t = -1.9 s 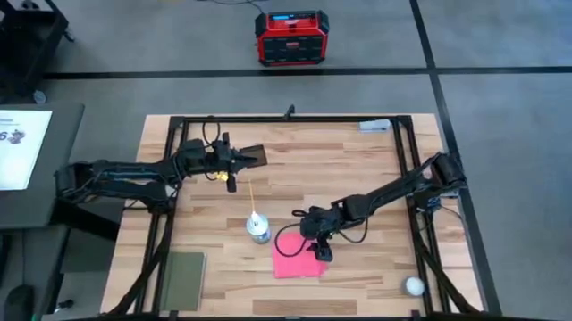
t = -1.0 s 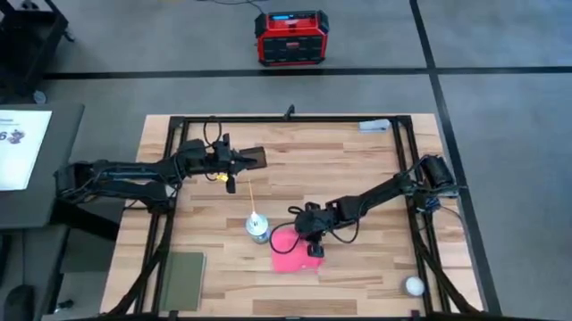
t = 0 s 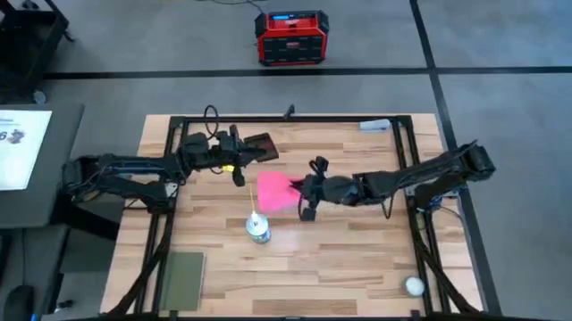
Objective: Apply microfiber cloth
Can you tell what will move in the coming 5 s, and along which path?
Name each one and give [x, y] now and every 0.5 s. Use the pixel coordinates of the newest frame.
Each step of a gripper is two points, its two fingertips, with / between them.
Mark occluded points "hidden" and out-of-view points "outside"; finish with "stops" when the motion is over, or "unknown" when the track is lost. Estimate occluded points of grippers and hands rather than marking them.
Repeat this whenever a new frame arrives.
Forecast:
pink microfiber cloth: [279, 191] [275, 176] [271, 171] [268, 171] [265, 172] [265, 169] [268, 177] [266, 169] [265, 170] [273, 177] [300, 176]
right gripper: [290, 185]/[290, 183] [285, 164]/[285, 162] [281, 157]/[281, 154] [278, 158]/[278, 156] [275, 160]/[275, 157] [275, 155]/[275, 152] [281, 165]/[281, 162] [274, 153]/[274, 151] [277, 155]/[277, 152] [282, 165]/[282, 162] [310, 166]/[310, 164]

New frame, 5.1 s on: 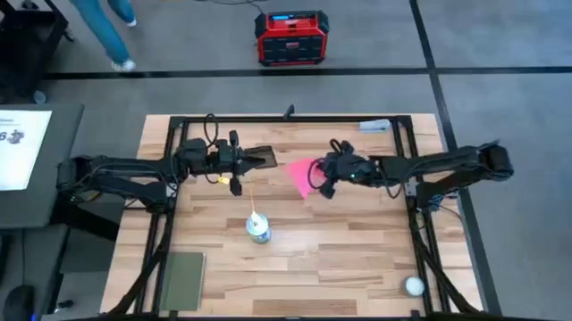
pink microfiber cloth: [306, 176] [311, 193] [294, 223] stops
black smartphone: [260, 158] [261, 159] [261, 159] [261, 160] [260, 165] [256, 139] [258, 156] [267, 170] stops
left gripper: [265, 160]/[264, 164] [266, 161]/[264, 165] [266, 161]/[264, 165] [266, 162]/[264, 166] [266, 163]/[265, 168] [258, 136]/[256, 141] [259, 153]/[256, 159] [263, 169]/[261, 175] stops
right gripper: [316, 167]/[316, 164] [322, 193]/[322, 191] [306, 221]/[307, 217] [299, 215]/[301, 205] [294, 210]/[295, 199] [295, 185]/[293, 177] [296, 175]/[291, 168] [286, 173]/[281, 166] [283, 182]/[279, 176] [275, 179]/[272, 175] [271, 178]/[268, 173]

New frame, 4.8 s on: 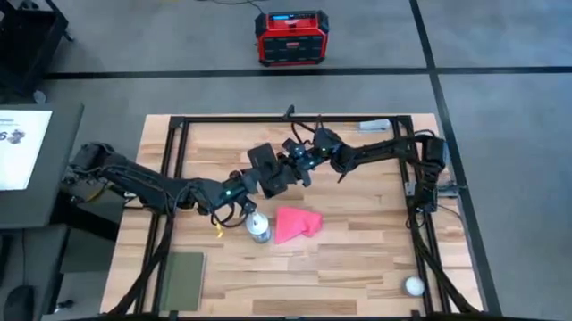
black smartphone: [267, 170] [266, 175] [265, 174] [264, 173] [265, 168] [276, 156] [288, 148] [292, 148] [284, 149] [275, 148] [265, 147]
left gripper: [263, 169]/[261, 175] [266, 172]/[265, 177] [266, 168]/[268, 173] [265, 162]/[271, 169] [256, 154]/[260, 165] [240, 142]/[245, 152] [231, 147]/[234, 153] [234, 168]/[235, 172] [239, 181]/[241, 186] [242, 187]/[244, 194] [244, 193]/[248, 202]
right gripper: [271, 178]/[268, 173] [271, 178]/[268, 174] [271, 177]/[269, 173] [271, 176]/[269, 172] [270, 169]/[268, 166] [282, 158]/[280, 154] [295, 151]/[294, 148] [299, 152]/[297, 149] [291, 153]/[289, 150] [281, 152]/[279, 148] [272, 151]/[269, 147]

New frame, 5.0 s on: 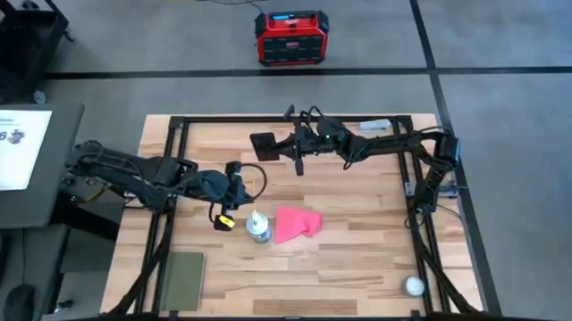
left gripper: [244, 193]/[248, 202] [246, 199]/[250, 208] [247, 203]/[251, 213] [247, 203]/[252, 212] [248, 202]/[253, 211] stops

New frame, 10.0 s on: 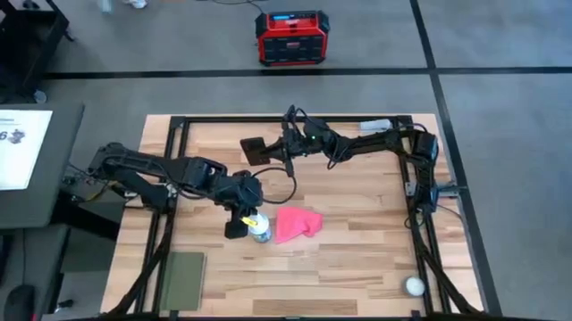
left gripper: [248, 210]/[256, 213] [247, 211]/[256, 212] [246, 212]/[255, 213] [245, 213]/[254, 214] [245, 215]/[253, 215] [246, 218]/[253, 216] [245, 214]/[253, 213] [244, 206]/[252, 206] [243, 198]/[251, 199] [245, 198]/[253, 199] [247, 200]/[255, 202]

